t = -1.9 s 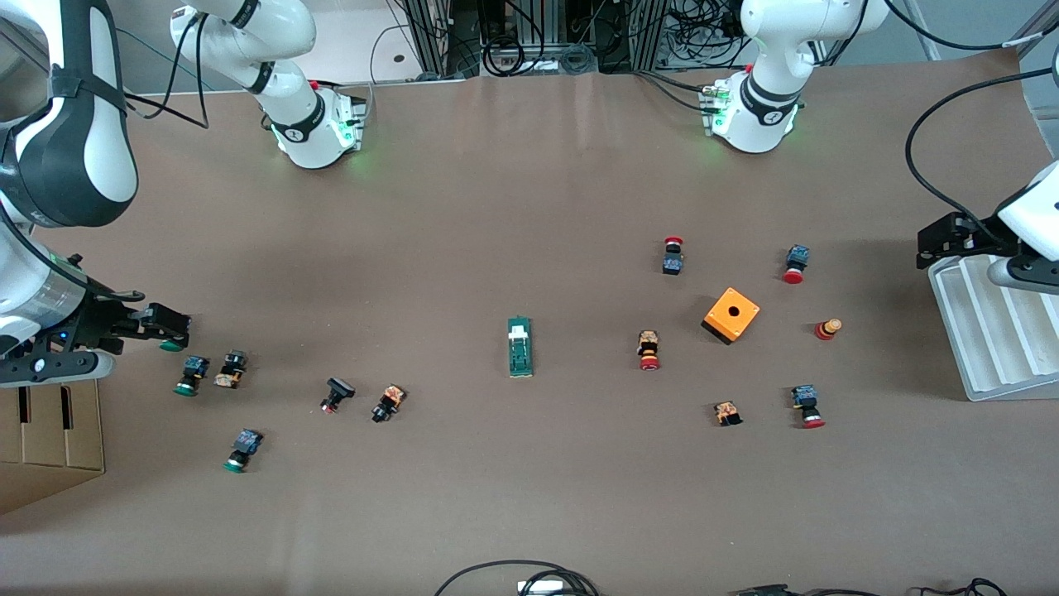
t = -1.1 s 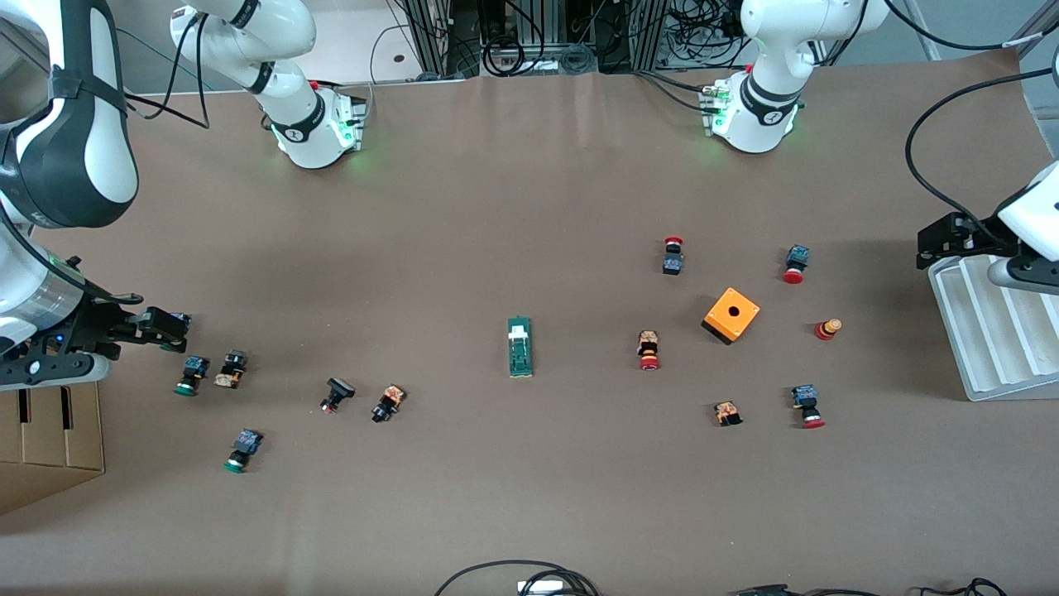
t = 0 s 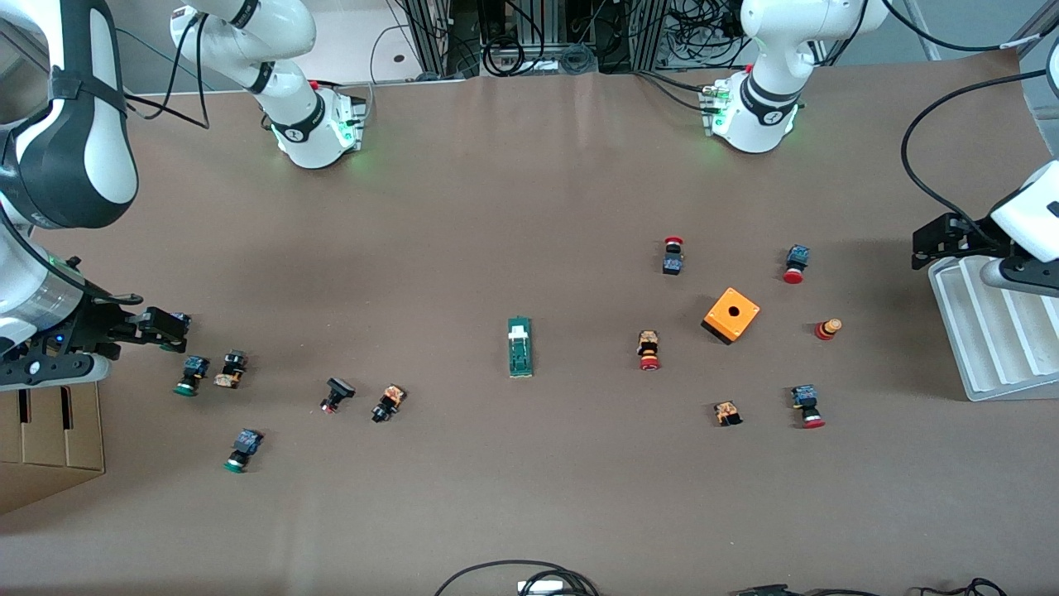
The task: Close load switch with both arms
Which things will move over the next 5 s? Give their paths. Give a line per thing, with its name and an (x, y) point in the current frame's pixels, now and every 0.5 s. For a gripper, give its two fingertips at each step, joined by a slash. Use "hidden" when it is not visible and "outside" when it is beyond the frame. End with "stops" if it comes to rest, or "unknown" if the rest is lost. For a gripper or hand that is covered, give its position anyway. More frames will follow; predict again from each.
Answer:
robot's left gripper: (917, 264)/(988, 275) (915, 264)/(986, 275) (898, 254)/(966, 267) (828, 249)/(893, 271) (710, 268)/(774, 275) (600, 297)/(657, 288) (541, 319)/(590, 302) (506, 315)/(550, 297) (498, 314)/(539, 299) stops

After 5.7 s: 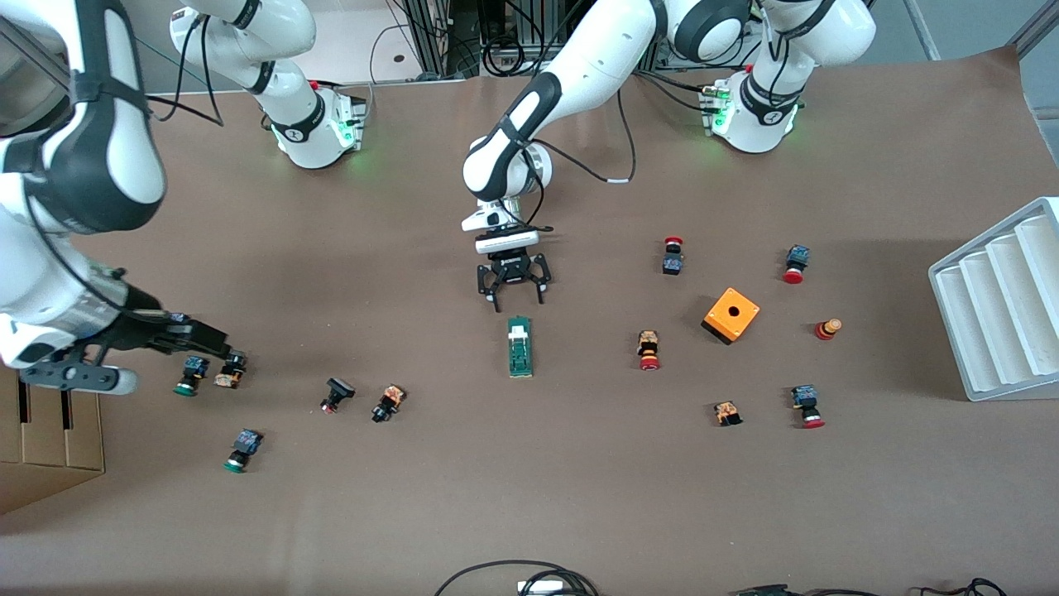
robot's right gripper: (179, 348)/(229, 354) (291, 359)/(324, 388) (406, 382)/(421, 422) (468, 355)/(476, 396) (495, 329)/(502, 369) (512, 314)/(520, 348) (515, 318)/(522, 346) (519, 321)/(525, 346) stops

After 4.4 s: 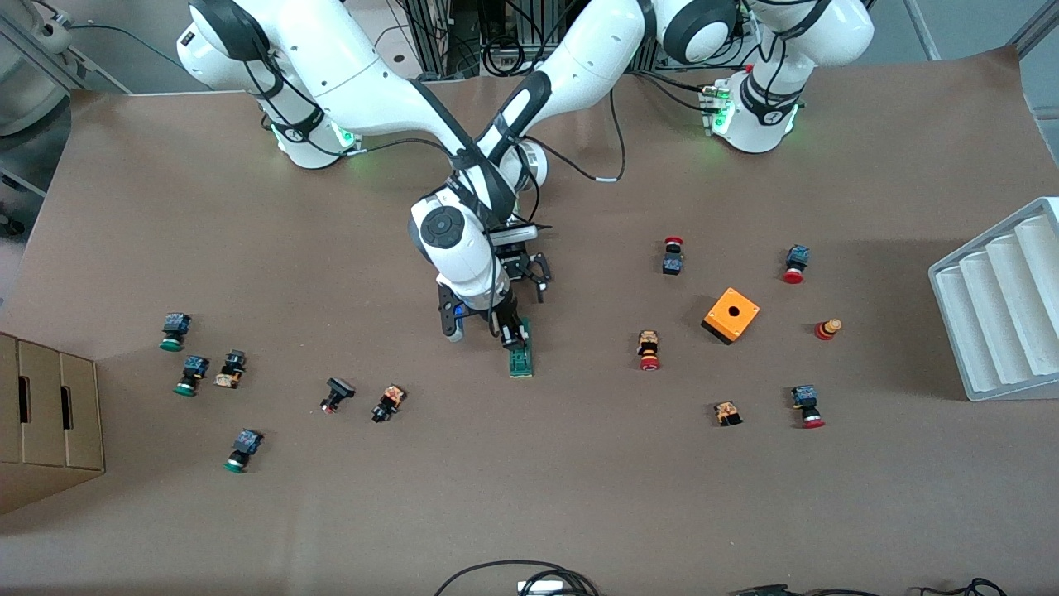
white load switch lever: (518, 334) (518, 334) (518, 337) (518, 343) (518, 352) (518, 361) (520, 368) stops
robot's right gripper: (519, 328)/(523, 347) (519, 329)/(523, 347) (520, 330)/(522, 347) (520, 341)/(522, 358) (519, 351)/(520, 364) (518, 362)/(519, 374) (520, 368)/(520, 380) (525, 372)/(526, 383) (522, 372)/(523, 385) (485, 371)/(484, 411) (403, 334)/(414, 384)

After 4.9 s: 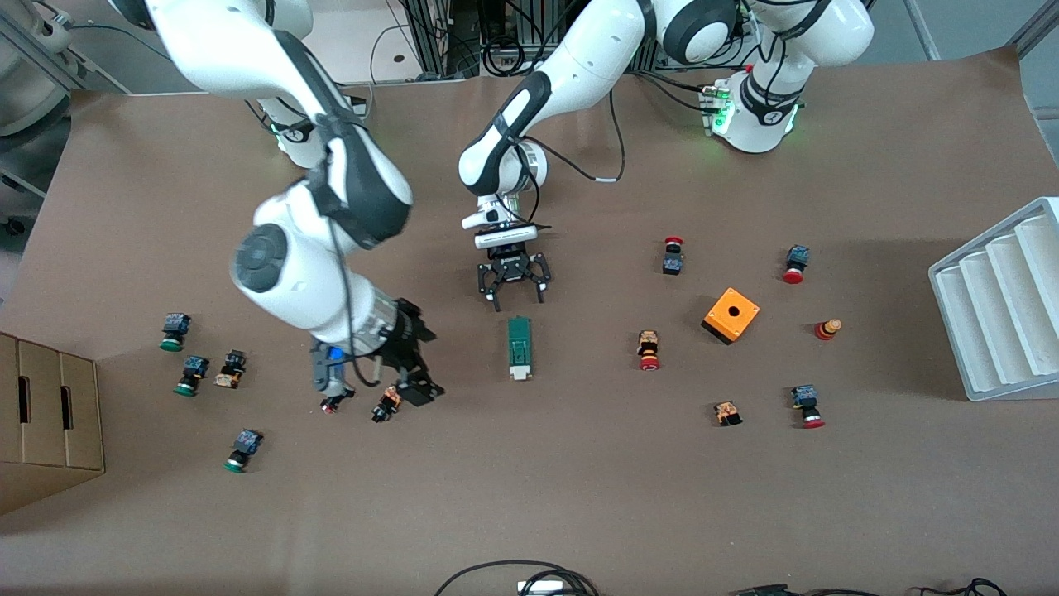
robot's left gripper: (500, 312)/(540, 304) (500, 313)/(539, 304) (501, 314)/(540, 305) (503, 330)/(544, 317) (504, 350)/(548, 333) (514, 349)/(562, 334) (533, 350)/(586, 339) (551, 350)/(608, 345) (587, 346)/(647, 348) (626, 335)/(689, 342) (683, 326)/(748, 340)
robot's right gripper: (432, 343)/(439, 393) (305, 307)/(327, 351) (172, 276)/(205, 301) (84, 271)/(134, 278) (61, 272)/(115, 278) (52, 273)/(109, 277) stops

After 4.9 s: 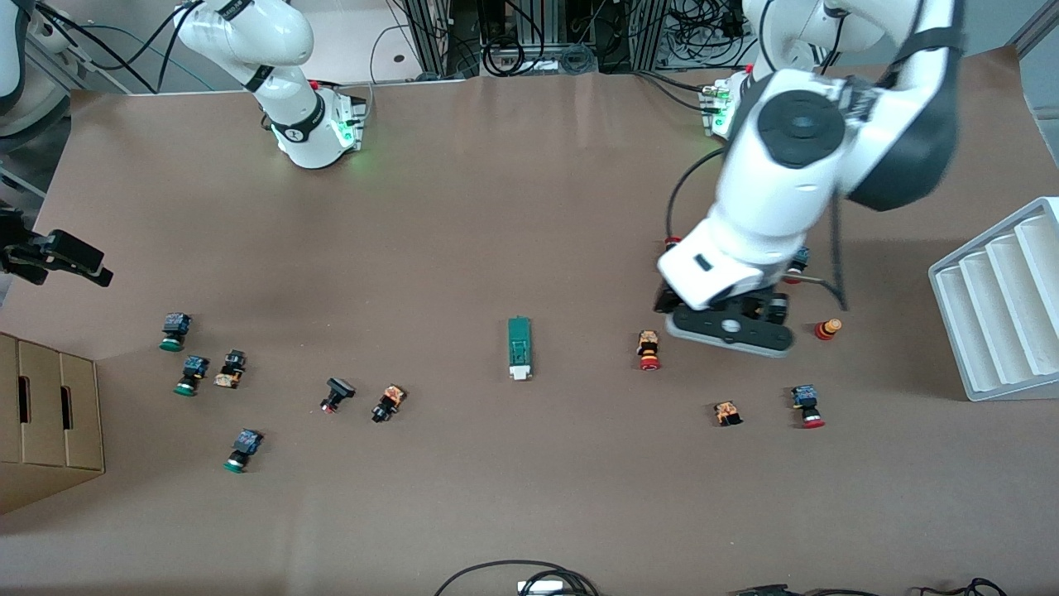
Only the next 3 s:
robot's left gripper: (675, 327)/(740, 340) (759, 322)/(826, 342) (852, 304)/(921, 326) (858, 291)/(926, 311) (893, 278)/(962, 295) (921, 276)/(992, 291) (915, 275)/(985, 287)

